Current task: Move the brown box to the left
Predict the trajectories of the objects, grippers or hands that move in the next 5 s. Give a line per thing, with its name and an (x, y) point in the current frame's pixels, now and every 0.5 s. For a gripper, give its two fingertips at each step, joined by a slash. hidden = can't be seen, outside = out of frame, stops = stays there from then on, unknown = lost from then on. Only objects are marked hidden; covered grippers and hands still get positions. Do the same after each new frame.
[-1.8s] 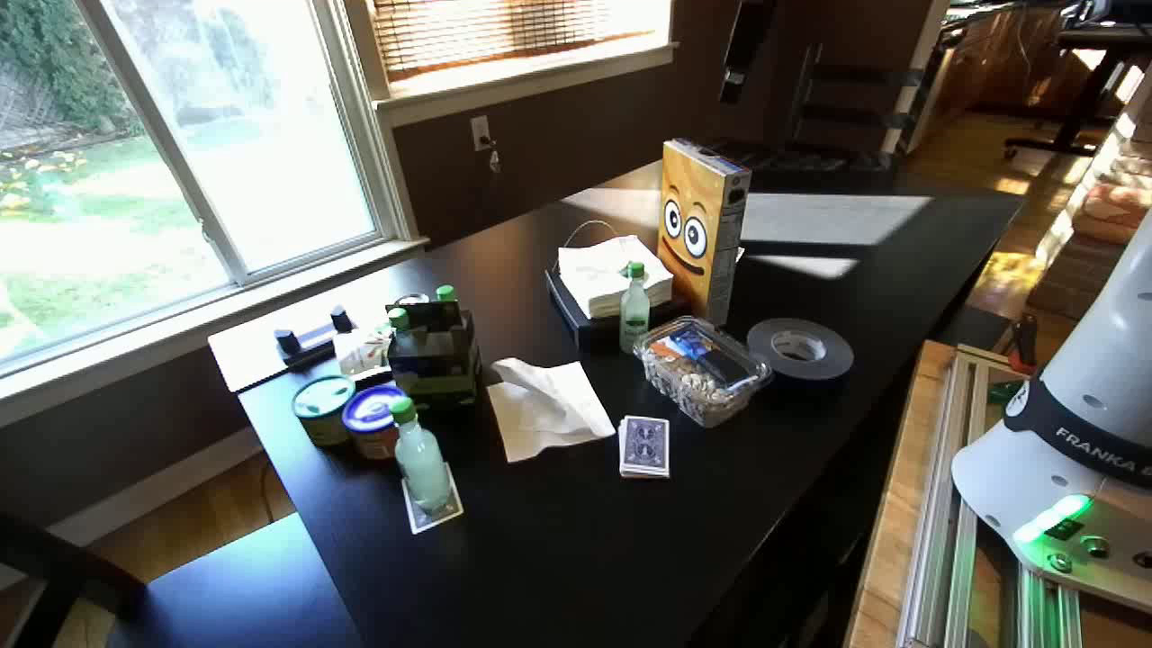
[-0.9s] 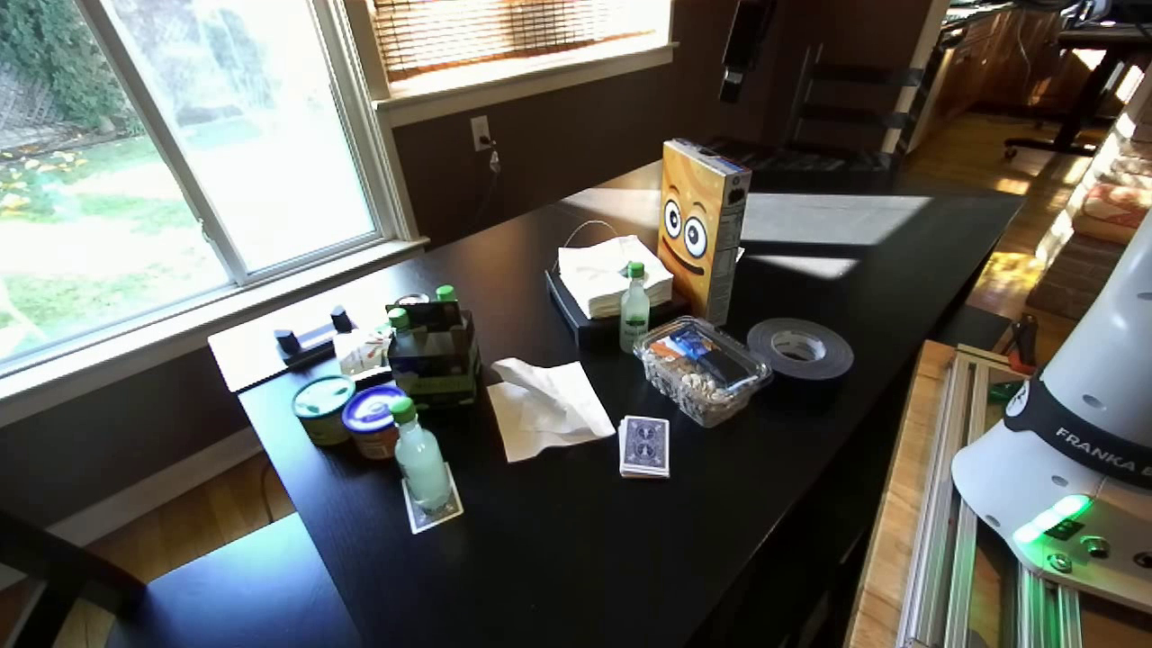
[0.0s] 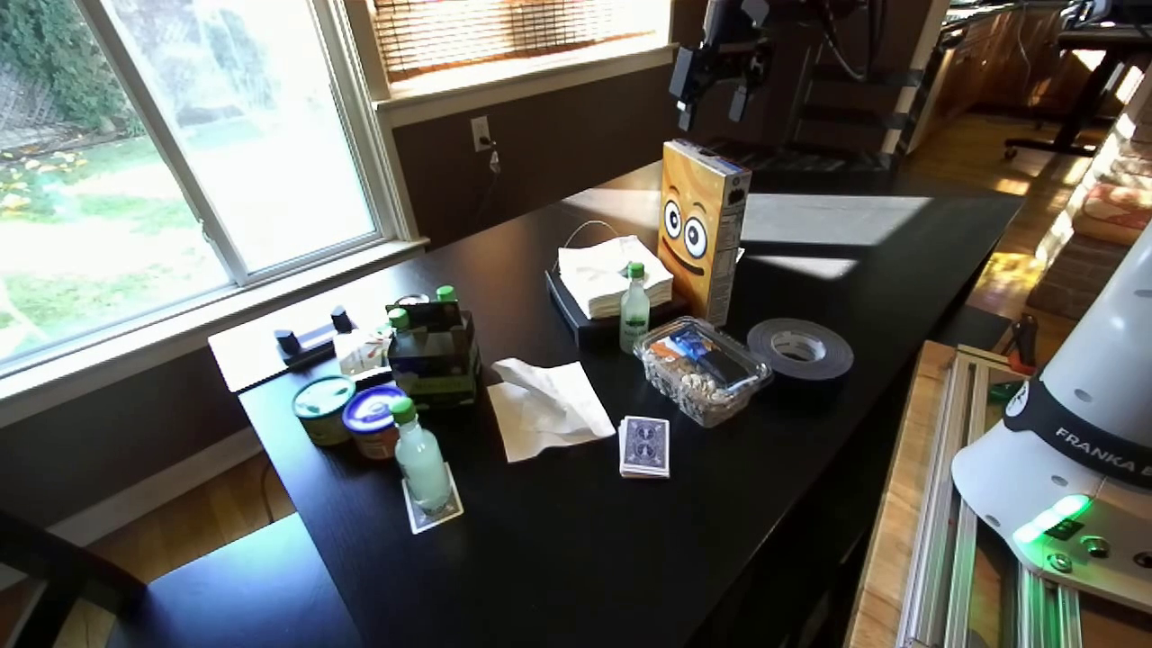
brown cereal box with cartoon face: (702, 232) (702, 232) (702, 232) (702, 232) (702, 232) (706, 230) (714, 200) (698, 146) (685, 137) (638, 112) (573, 80)
gripper: (734, 118)/(687, 128) (725, 142)/(681, 156) (738, 149)/(695, 161) (729, 151)/(686, 162) (722, 159)/(680, 171) (717, 170)/(692, 178) (712, 156)/(703, 160) (705, 78)/(702, 81) (688, 85)/(686, 88) (631, 51)/(629, 55) (574, 25)/(574, 29)

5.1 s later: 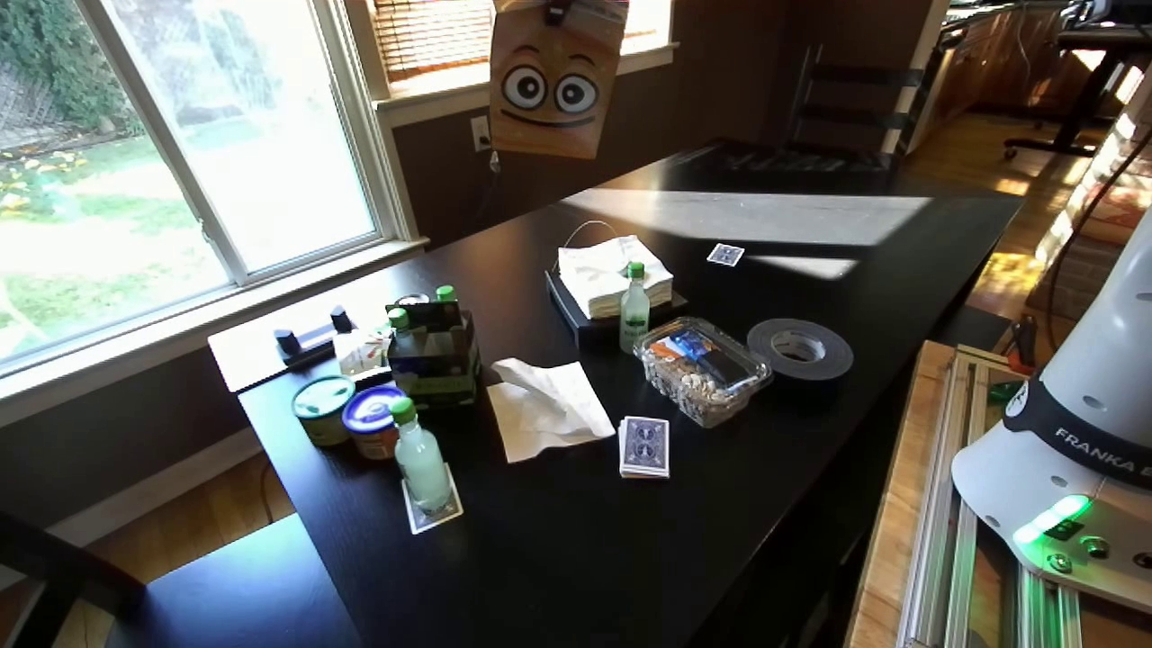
brown cereal box with cartoon face: (554, 74) (531, 85) (508, 97) (480, 126) (493, 155) (483, 175) (489, 195) (486, 208) (482, 220) stops
gripper: (551, 18)/(551, 21) (533, 31)/(533, 34) (508, 47)/(509, 51) (479, 78)/(480, 81) (490, 101)/(492, 103) (476, 125)/(478, 127) (481, 146)/(483, 148) (478, 162)/(480, 164) (474, 174)/(476, 175) stops

